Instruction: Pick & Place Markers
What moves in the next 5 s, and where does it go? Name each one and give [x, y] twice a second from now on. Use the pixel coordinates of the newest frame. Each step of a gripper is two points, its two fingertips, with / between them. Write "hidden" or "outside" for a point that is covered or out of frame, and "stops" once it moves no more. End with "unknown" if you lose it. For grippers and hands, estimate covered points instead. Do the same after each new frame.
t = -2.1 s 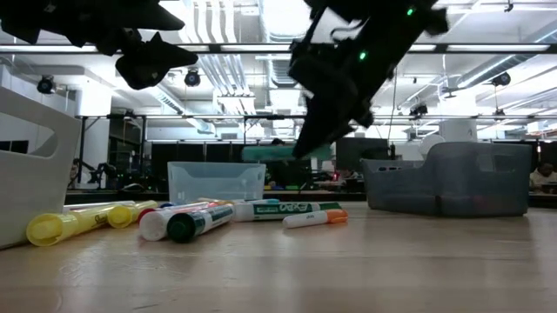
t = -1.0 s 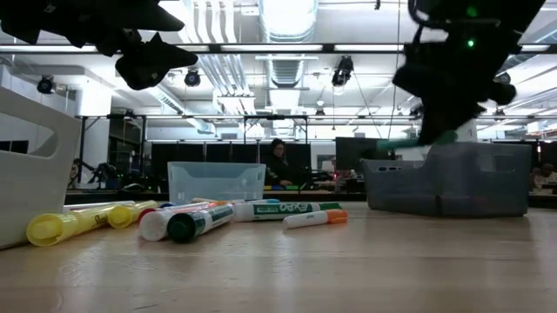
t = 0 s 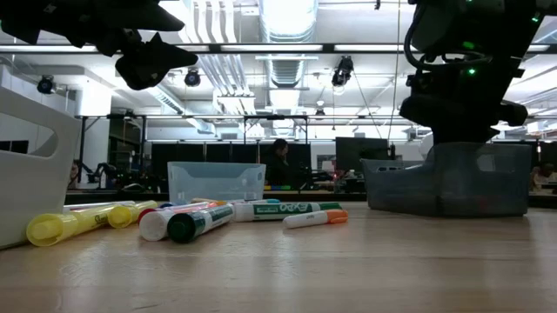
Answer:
green Expo marker: [288, 210] [288, 210] [288, 210] [288, 210] [288, 210] [280, 210] [285, 211] [292, 211] [289, 176] [264, 131] [256, 98]
dark green Expo marker: [202, 222] [202, 222] [202, 222] [202, 222] [202, 222] [197, 222] [209, 222] [223, 222] [214, 223] stops
white marker with orange cap: [315, 218] [315, 218] [315, 218] [315, 218] [315, 218] [315, 218] [318, 218] [346, 223] stops
red Expo marker: [172, 215] [172, 215] [172, 215] [172, 215] [172, 215] [150, 216] [158, 217] [164, 217] stops
robot's left gripper: [193, 56]/[182, 28] [193, 56]/[181, 27] [193, 56]/[182, 27] [193, 56]/[182, 27] [193, 58]/[181, 30] [194, 56]/[182, 27] [194, 56]/[182, 27] [194, 56]/[182, 27] [195, 64]/[184, 35] [208, 72]/[201, 45] [226, 86]/[221, 61]
robot's right gripper: [437, 172]/[444, 170] [416, 155]/[426, 154] [357, 97]/[363, 99] [320, 119]/[321, 118] [286, 201]/[287, 197] [284, 223]/[285, 219] [292, 236]/[295, 234] [294, 236]/[296, 233] [285, 183]/[286, 181] [258, 136]/[261, 136] [253, 103]/[255, 103]

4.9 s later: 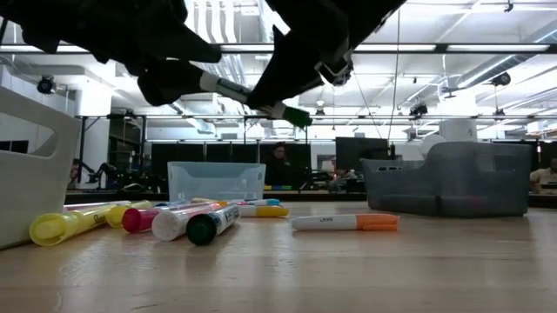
green Expo marker: [256, 99] [258, 92] [258, 92] [241, 69] hidden hidden hidden hidden hidden hidden hidden
robot's left gripper: [222, 85]/[218, 61] [230, 95]/[227, 75] [229, 80]/[228, 71] [215, 60]/[212, 50] outside outside outside outside outside outside outside
robot's right gripper: [251, 106]/[254, 106] [254, 98]/[257, 98] [254, 98]/[257, 98] [256, 101]/[266, 101] [277, 120]/[283, 112] [276, 119]/[283, 111] [276, 118]/[283, 111] [276, 118]/[283, 111] [273, 117]/[282, 112] [230, 106]/[255, 122] [229, 170]/[260, 177]

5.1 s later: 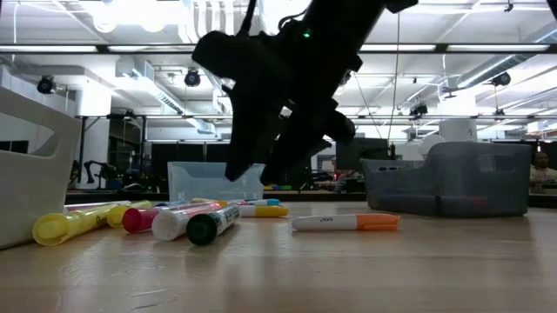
dark green Expo marker: [214, 223] [254, 210] [294, 196] [333, 183] [371, 118] [540, 185] hidden hidden hidden hidden hidden
orange highlighter: [187, 221] [187, 221] [187, 221] [187, 221] [187, 221] [187, 221] [187, 221] [187, 221] [187, 221] [187, 221] [208, 220]
white marker with orange cap: [346, 223] [349, 221] [352, 219] stops
robot's left gripper: outside outside outside outside outside [205, 42]/[196, 24] [216, 38]/[210, 17] [216, 38]/[210, 16] outside outside outside
robot's right gripper: [232, 180]/[263, 185] [219, 231]/[253, 226] [252, 228]/[259, 224] [261, 180]/[266, 177] [260, 52]/[265, 52] outside outside outside [213, 125]/[228, 130] [189, 164]/[223, 175] [181, 223]/[218, 228]

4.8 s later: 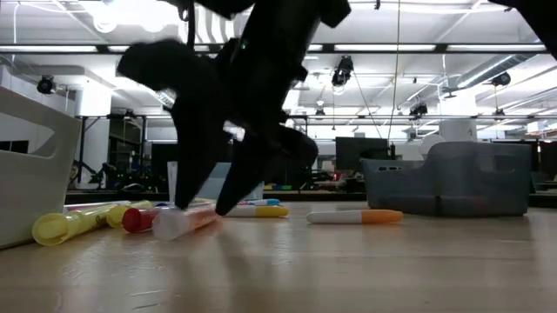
orange highlighter: [187, 221] [239, 218] [276, 212] [280, 106] [277, 2] hidden [250, 2] [233, 2] [189, 6] hidden hidden
robot's right gripper: [182, 203]/[218, 211] [229, 235]/[250, 233] [273, 226]/[278, 224] [257, 108]/[261, 109] outside outside outside outside [230, 14]/[242, 18] [265, 67]/[274, 64] [264, 65]/[273, 63]

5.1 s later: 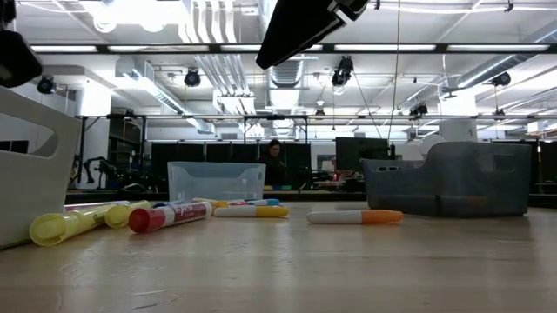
robot's right gripper: [264, 65]/[273, 62] [268, 68]/[277, 65] [383, 100]/[385, 97] [480, 122]/[480, 117] [476, 133]/[477, 127] [470, 135]/[471, 129] outside outside outside outside outside

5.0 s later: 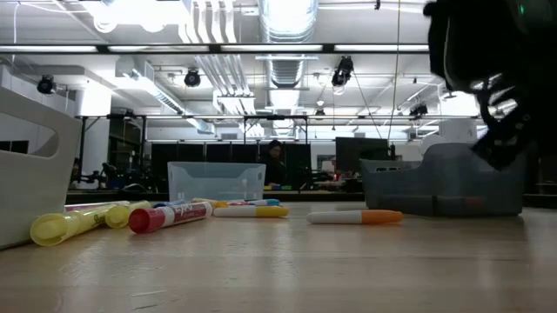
dark green Expo marker: hidden [513, 174] [387, 107] [265, 31] [193, 2] [186, 2] [181, 2] [162, 11] [100, 31] [42, 50] [14, 18]
robot's left gripper: outside outside outside outside outside outside outside outside [114, 53]/[109, 48] [30, 76]/[23, 71] outside
robot's right gripper: outside [486, 174]/[480, 176] [340, 79]/[338, 85] outside outside outside outside outside outside outside outside

